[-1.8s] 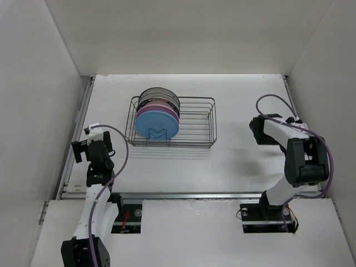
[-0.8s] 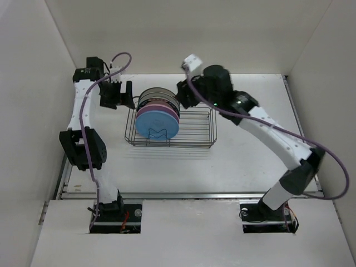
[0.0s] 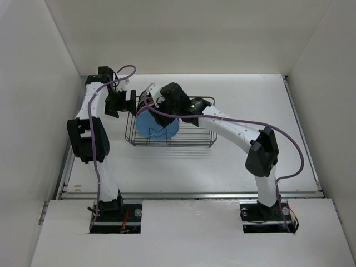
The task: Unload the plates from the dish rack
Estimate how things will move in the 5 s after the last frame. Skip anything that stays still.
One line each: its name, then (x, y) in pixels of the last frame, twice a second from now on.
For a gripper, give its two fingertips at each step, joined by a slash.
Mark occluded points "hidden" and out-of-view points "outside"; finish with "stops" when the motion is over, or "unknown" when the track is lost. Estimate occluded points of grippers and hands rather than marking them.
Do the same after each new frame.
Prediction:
blue plate: (157, 125) (157, 125) (154, 123) (175, 71) (226, 108) (232, 127) (231, 130) stops
pink plate: (157, 120) (157, 120) (156, 120) (155, 122) (155, 126) (155, 127) (155, 127) (154, 125) (164, 103) (207, 80) (228, 106)
white plate with green lettered rim: (158, 114) (158, 114) (156, 115) (156, 116) (156, 119) (156, 121) (156, 121) (155, 122) (154, 124) stops
white plate with black characters: (159, 108) (159, 108) (157, 110) (157, 111) (157, 114) (156, 115) (156, 115) (156, 117) (155, 118) stops
plate with orange sunburst: (159, 103) (159, 103) (158, 105) (158, 106) (157, 109) (157, 110) (157, 111) (156, 112) (155, 113) stops
wire dish rack: (171, 122) (171, 122) (168, 125) (168, 126) (168, 128) (169, 129) (169, 129) (168, 131) (166, 133) stops
robot's left gripper: (120, 117)/(137, 115) (129, 117)/(131, 116) (129, 116)/(130, 116) (128, 117)/(129, 117) (127, 121)/(128, 121) (127, 125)/(128, 125) (127, 125)/(128, 125) (126, 126)/(127, 125) (125, 125)/(125, 124) (124, 127)/(125, 127) (122, 126)/(125, 126)
robot's right gripper: (157, 121)/(163, 114) (157, 111)/(164, 102) (164, 111)/(164, 111) (193, 68)/(193, 68) (252, 117)/(252, 117) (245, 133)/(250, 140) (217, 108)/(233, 112) (160, 122)/(166, 117) (165, 115)/(166, 114) (234, 74)/(235, 74) (247, 131)/(248, 132)

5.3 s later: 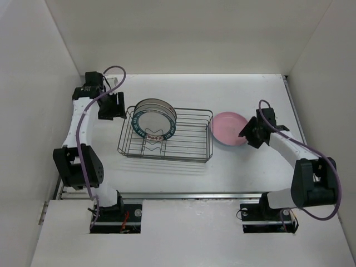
white plate with green lettered rim: (154, 125) (154, 125) (154, 125) (154, 125) (154, 125) (154, 125) (155, 125) (158, 116) (155, 101) (161, 135) (157, 160)
white plate with black characters: (155, 120) (155, 120) (155, 120) (155, 120) (155, 120) (155, 120) (155, 120) (152, 122) (146, 123) (143, 106) (145, 97)
plate with orange sunburst: (155, 115) (155, 115) (155, 115) (155, 115) (155, 115) (155, 115) (155, 115) (151, 118) (145, 119) (143, 102) (145, 93)
wire dish rack: (166, 134) (166, 134) (166, 134) (166, 134) (166, 134) (166, 134) (167, 134) (167, 135) (161, 136) (157, 120) (158, 111)
robot's left gripper: (114, 118)/(126, 117) (134, 103)/(150, 115) (140, 109)/(143, 113) (141, 108)/(147, 115) (141, 106)/(151, 117) (141, 108)/(150, 117) (144, 115)/(148, 119) (146, 114)/(148, 116) (139, 98)/(140, 98) (148, 128)/(149, 128) (142, 156)/(142, 157)
robot's right gripper: (240, 136)/(248, 143) (236, 121)/(250, 127) (205, 126)/(217, 128) (202, 124)/(210, 126) (201, 125)/(209, 127) (201, 125)/(209, 127) (201, 128)/(207, 129) (206, 124)/(207, 124) (199, 124)/(200, 124) (195, 110)/(196, 110) (196, 104)/(196, 104)

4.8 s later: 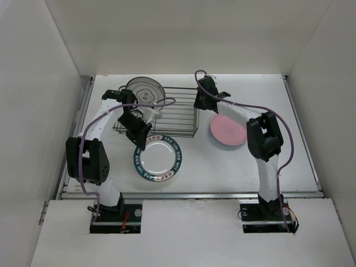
white plate with green lettered rim: (157, 158) (155, 163) stops
white plate with black characters: (145, 97) (145, 97) (145, 97) (145, 97) (145, 97) (145, 97) (145, 97) (143, 94) (145, 81) (152, 141) (159, 172)
robot's left gripper: (144, 149)/(145, 149) (141, 151)/(144, 154) (138, 140)/(146, 147) (106, 103)/(122, 102) (113, 120)/(119, 119) (119, 119)/(120, 119) stops
robot's right gripper: (196, 105)/(196, 105) (195, 103)/(197, 103) (188, 97)/(199, 97) (158, 83)/(166, 77) (156, 96)/(159, 94) (155, 90)/(160, 87) (154, 89)/(159, 86) (158, 91)/(158, 91) (161, 83)/(161, 82) (163, 121)/(164, 121) (171, 156)/(173, 152)

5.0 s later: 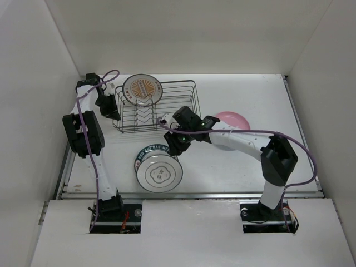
white plate with black characters: (160, 174) (158, 169) (157, 165) (157, 165) (157, 165) (157, 165) (157, 165) (157, 165) hidden hidden hidden
plate with orange sunburst: (142, 90) (142, 90) (143, 90) (143, 90) (138, 78) (148, 61) (155, 99) (159, 158) (157, 163) stops
robot's left gripper: (119, 120)/(121, 119) (120, 119)/(121, 119) (120, 119)/(121, 119) (120, 119)/(121, 119) (120, 119)/(121, 119) (121, 119)/(122, 118) (120, 119)/(128, 116) (114, 115)/(131, 111) (97, 94)/(118, 93) (63, 110)/(88, 103) (60, 115)/(86, 107)
robot's right gripper: (170, 155)/(174, 151) (158, 100)/(169, 94) (157, 97)/(165, 95) (156, 88)/(164, 87) (156, 82)/(156, 82) (166, 68)/(166, 68) (175, 107)/(175, 107) (176, 146)/(176, 146) (171, 154)/(176, 151) (270, 95)/(290, 108) (320, 114)/(336, 137)

